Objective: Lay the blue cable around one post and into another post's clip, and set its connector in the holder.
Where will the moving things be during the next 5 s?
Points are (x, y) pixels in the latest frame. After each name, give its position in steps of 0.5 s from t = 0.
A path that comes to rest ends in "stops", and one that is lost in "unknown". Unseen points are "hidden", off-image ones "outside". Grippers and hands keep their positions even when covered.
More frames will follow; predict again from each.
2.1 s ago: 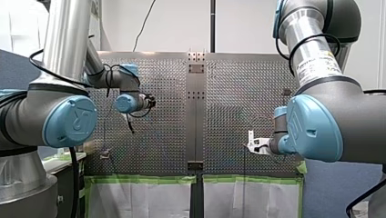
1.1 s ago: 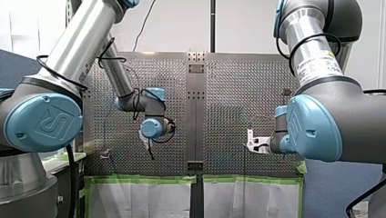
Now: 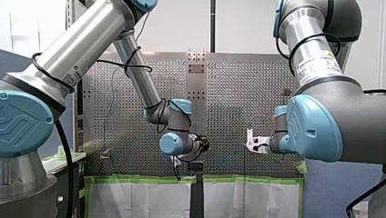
robot's left gripper: (206, 143) (215, 144) (209, 144) (215, 147) (223, 156) (222, 158) (227, 160) (226, 155) stops
robot's right gripper: (256, 147) (255, 147) (254, 147) (253, 146) (252, 146) (250, 146) (247, 146) stops

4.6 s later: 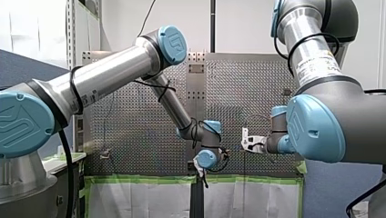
robot's left gripper: (224, 153) (227, 153) (233, 151) (238, 156) (244, 155) (246, 153) (247, 150) (248, 150) (244, 153) (245, 155) (242, 156)
robot's right gripper: (246, 146) (247, 146) (253, 148) (258, 148) (263, 148) (266, 146) (270, 146) (271, 148) stops

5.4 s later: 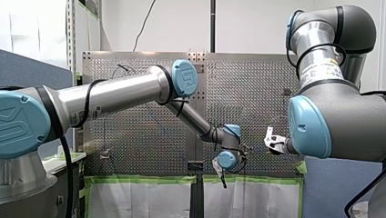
robot's left gripper: (241, 156) (241, 154) (241, 154) (241, 154) (241, 156) (242, 153) (240, 154) (243, 153) (243, 154) (246, 145) (242, 152)

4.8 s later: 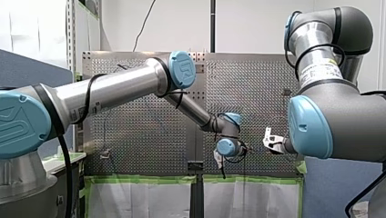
robot's left gripper: (244, 150) (242, 153) (242, 153) (241, 154) (240, 141) (234, 126) (226, 115) (219, 106) (211, 98) (202, 93) (193, 88)

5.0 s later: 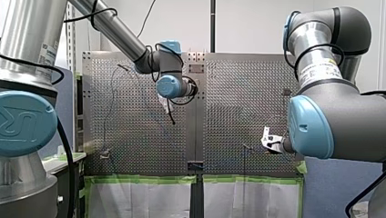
blue cable with connector: (160, 119) (160, 119) (161, 119) (162, 119) (162, 118) (167, 113) (171, 110) (173, 109) (175, 109) stops
robot's left gripper: (193, 88) (186, 88) (181, 98) (172, 111) (162, 125) (162, 122) (163, 121) (162, 121) (161, 121) stops
robot's right gripper: (270, 148) (270, 148) (269, 148) (270, 147) (268, 140) (261, 118) (259, 106) (262, 91) (271, 92) (278, 92) (282, 89)

